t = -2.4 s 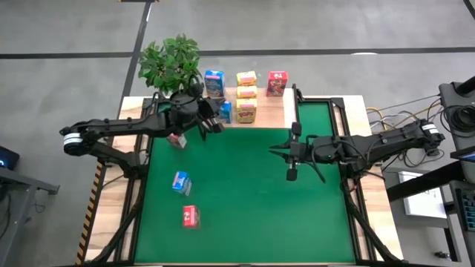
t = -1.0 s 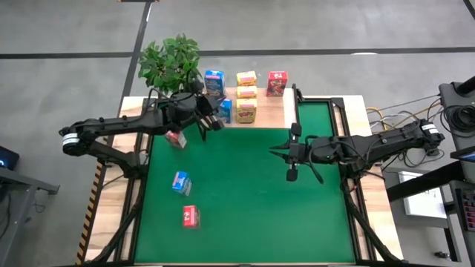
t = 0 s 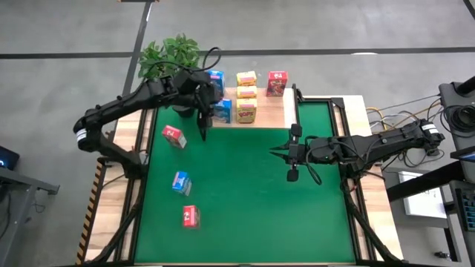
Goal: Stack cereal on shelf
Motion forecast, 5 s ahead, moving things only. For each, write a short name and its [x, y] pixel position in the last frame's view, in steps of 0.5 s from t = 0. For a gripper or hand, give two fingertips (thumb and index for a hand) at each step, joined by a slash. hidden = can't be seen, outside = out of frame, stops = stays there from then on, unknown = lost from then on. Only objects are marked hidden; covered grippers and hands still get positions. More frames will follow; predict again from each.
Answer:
blue cereal box: [221, 111] [221, 111] [221, 111] [221, 111] [221, 111] [221, 111] [220, 108] [217, 103] [215, 99] stops
robot's left gripper: [222, 100]/[223, 109] [221, 94]/[222, 107] [225, 99]/[224, 110] [224, 98]/[224, 110] [225, 95]/[225, 110] [225, 98]/[225, 109] [225, 99]/[225, 109] [223, 97]/[223, 107] [216, 87]/[216, 97] stops

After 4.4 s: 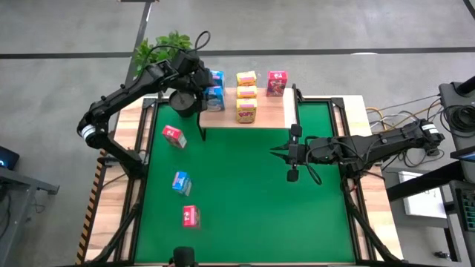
robot's left gripper: [216, 87]/[217, 96] [216, 87]/[217, 96] [215, 88]/[216, 97] [215, 88]/[216, 97] [215, 87]/[217, 97] [216, 85]/[217, 97] [220, 103]/[219, 115] [207, 138]/[206, 149] [194, 157]/[199, 167] [177, 172]/[188, 180] [177, 176]/[189, 183]

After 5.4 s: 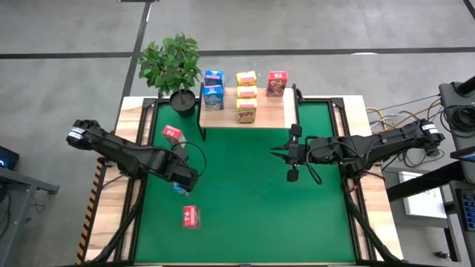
blue cereal box: [182, 183] [181, 184] [181, 184] [181, 184] [182, 185] [197, 182] [213, 164] [225, 144] [218, 121] [213, 114] [211, 115]
robot's left gripper: [174, 174]/[186, 181] [175, 174]/[187, 181] [176, 173]/[187, 180] [179, 175]/[188, 181] [180, 176]/[188, 181] [191, 171]/[197, 179] [213, 163]/[214, 174] [224, 132]/[223, 142] [218, 108]/[218, 117] [213, 108]/[212, 117] [212, 108]/[211, 117]

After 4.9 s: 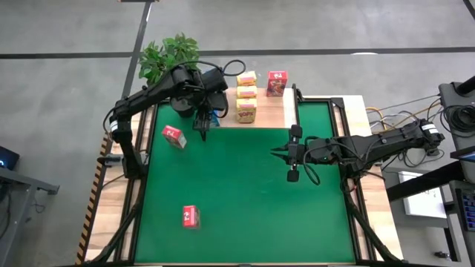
robot's left gripper: [213, 109]/[212, 117] [214, 107]/[213, 115] [215, 106]/[214, 115] [216, 106]/[215, 114] [216, 105]/[215, 114] [216, 104]/[215, 115] [216, 102]/[215, 113] [223, 97]/[224, 107] [220, 76]/[221, 79] [222, 69]/[222, 71] [220, 70]/[221, 71]

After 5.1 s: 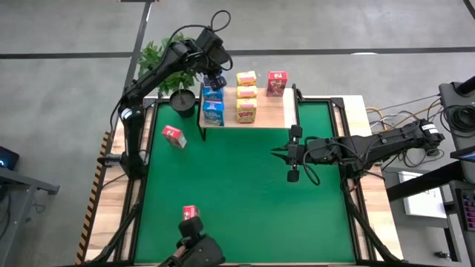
hand on the left: [186, 256]/[183, 247] [186, 258]/[183, 250] [186, 261]/[183, 253] [184, 262]/[179, 254] [177, 262]/[171, 254] [178, 266]/[174, 260] [178, 266]/[174, 261] [178, 266]/[174, 262] outside outside outside
robot's left gripper: [220, 70]/[221, 71] [218, 71]/[219, 73] [219, 72]/[220, 74] [219, 72]/[220, 74] [210, 69]/[211, 71] [210, 73]/[211, 75] [211, 74]/[212, 76] [211, 74]/[212, 76] [208, 71]/[209, 72] [216, 81]/[216, 83] [219, 101]/[219, 104]
robot's right gripper: [270, 153]/[270, 151] [270, 153]/[270, 151] [270, 153]/[270, 151] [270, 153]/[270, 151] [270, 153]/[270, 151] [270, 153]/[270, 151] [270, 153]/[270, 151] [270, 153]/[270, 151] [270, 153]/[270, 151] [269, 151]/[269, 149] [265, 137]/[265, 137]

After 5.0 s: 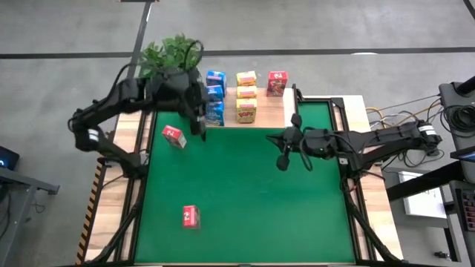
robot's left gripper: [219, 101]/[219, 104] [209, 119]/[210, 121] [200, 121]/[200, 123] [195, 124]/[196, 127] [192, 125]/[192, 128] [193, 126]/[194, 128] [193, 125]/[194, 127] [200, 109]/[201, 111] [211, 82]/[212, 84] [212, 65]/[212, 67] [212, 65]/[213, 67]
robot's right gripper: [265, 137]/[265, 137] [247, 111]/[247, 111] [229, 83]/[229, 83] [225, 73]/[225, 73] [223, 70]/[223, 70] [219, 72]/[219, 72] [220, 73]/[220, 73] [227, 75]/[227, 75] [240, 85]/[240, 85] [249, 89]/[249, 89] [248, 91]/[248, 91]

